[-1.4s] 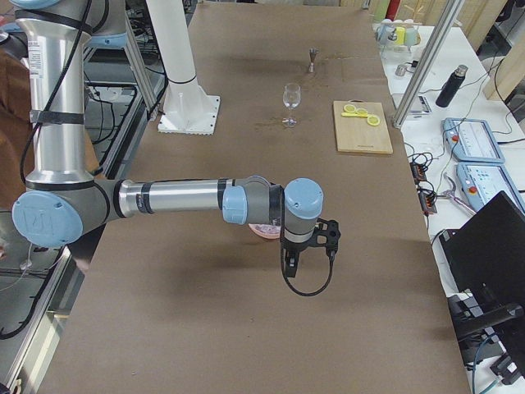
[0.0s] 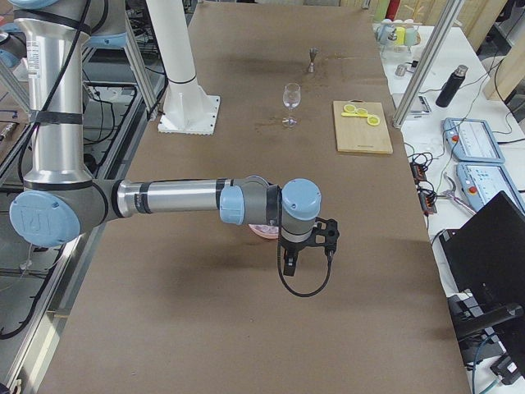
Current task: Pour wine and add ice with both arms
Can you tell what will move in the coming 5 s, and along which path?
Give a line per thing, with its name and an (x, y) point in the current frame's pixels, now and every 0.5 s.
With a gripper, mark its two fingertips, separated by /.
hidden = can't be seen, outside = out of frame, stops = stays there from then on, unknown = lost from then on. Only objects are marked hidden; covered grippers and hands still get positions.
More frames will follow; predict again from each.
robot's left gripper: outside outside outside outside outside outside outside outside outside (302, 14)/(304, 21) (295, 30)/(297, 38)

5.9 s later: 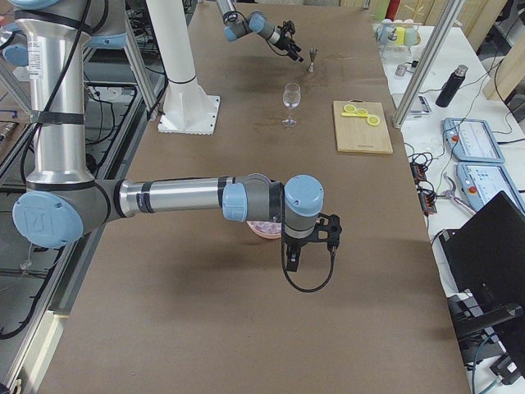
steel jigger: (313, 60) (313, 60) (313, 60) (313, 60) (313, 60) (313, 60) (313, 59) (313, 58) (313, 57) (314, 53) (316, 46)
robot's left gripper: (301, 53)/(303, 62) (304, 59)/(306, 68) (305, 60)/(307, 69) (308, 58)/(309, 67) (312, 57)/(314, 66) (314, 58)/(316, 67) (315, 61)/(317, 68) (317, 62)/(318, 68) (318, 61)/(319, 65) (321, 58)/(322, 60) (324, 50)/(324, 52)

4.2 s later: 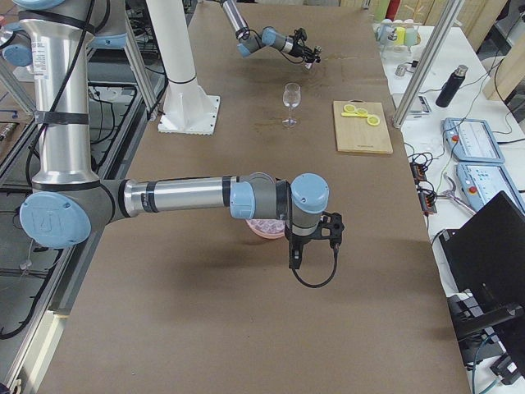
steel jigger: (313, 57) (315, 50) (317, 44) (318, 40) (318, 40) (318, 40) (311, 47) (302, 55) (292, 64) stops
robot's left gripper: (319, 60)/(320, 63) (323, 55)/(323, 57) (324, 48)/(324, 49) (324, 46)/(324, 47) (325, 47)/(325, 48) (325, 48)/(325, 49) (320, 54)/(319, 55) (306, 69)/(303, 70) (296, 76)/(293, 77) (291, 79)/(288, 80) (290, 80)/(287, 81)
robot's right gripper: (295, 235)/(293, 263) (295, 235)/(293, 263) (295, 234)/(293, 263) (295, 234)/(293, 262) (294, 233)/(292, 260) (297, 230)/(294, 257) (301, 226)/(298, 253) (305, 220)/(303, 247) (307, 215)/(306, 242) (310, 211)/(309, 238) (310, 209)/(309, 236)

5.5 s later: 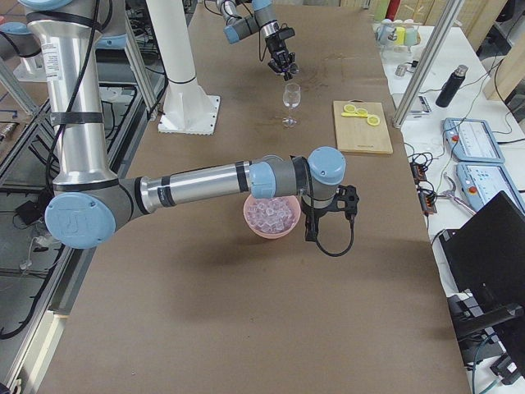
steel jigger: (290, 69) (290, 66) (290, 63) (291, 60) (291, 58) (291, 55) (296, 52) (301, 48) (307, 45) (314, 35) (322, 24)
robot's left gripper: (291, 81)/(287, 82) (290, 77)/(286, 78) (289, 75)/(286, 77) (290, 72)/(287, 73) (291, 66)/(288, 68) (291, 63)/(287, 65) (290, 61)/(286, 63) (293, 60)/(289, 62) (304, 54)/(301, 56) (318, 48)/(315, 50) (327, 31)/(326, 34)

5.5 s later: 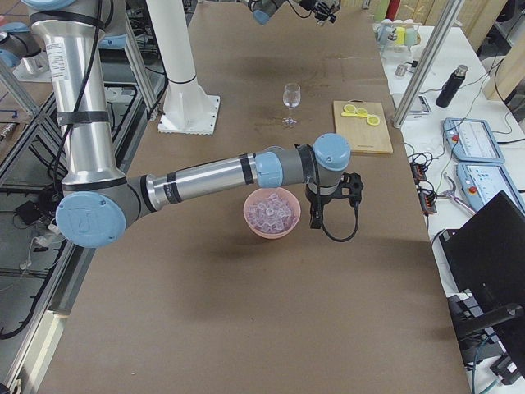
steel jigger: (329, 14) (326, 21) (323, 28) (321, 34) (320, 38) (320, 41) (321, 43) (320, 45) (320, 46) (321, 43) (323, 39)
robot's left gripper: (336, 21)/(335, 23) (336, 26)/(336, 28) (330, 35)/(330, 36) (328, 39)/(328, 41) (325, 47)/(324, 50) (325, 51)/(325, 54) (326, 50)/(326, 52) (325, 52)/(325, 54) (325, 53)/(324, 54) (324, 53)/(324, 54) (328, 48)/(327, 49)

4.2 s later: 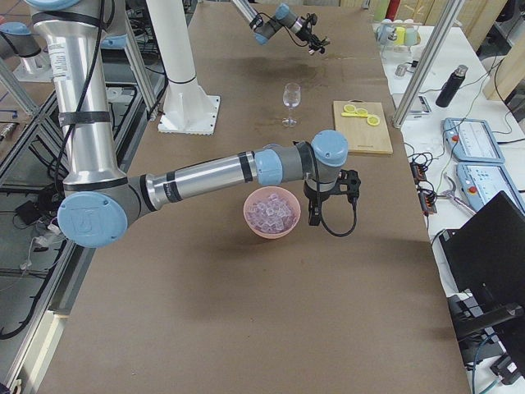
steel jigger: (320, 46) (322, 41) (324, 37) (326, 32) (327, 32) (328, 34) (328, 37) (327, 39) (325, 41) (324, 43) (325, 46)
robot's left gripper: (324, 53)/(324, 54) (325, 52)/(324, 54) (329, 45)/(329, 46) (332, 38)/(332, 39) (333, 34)/(334, 36) (334, 38)/(335, 40) (334, 42)/(334, 43) (333, 43)/(334, 45) (330, 47)/(331, 49) stops

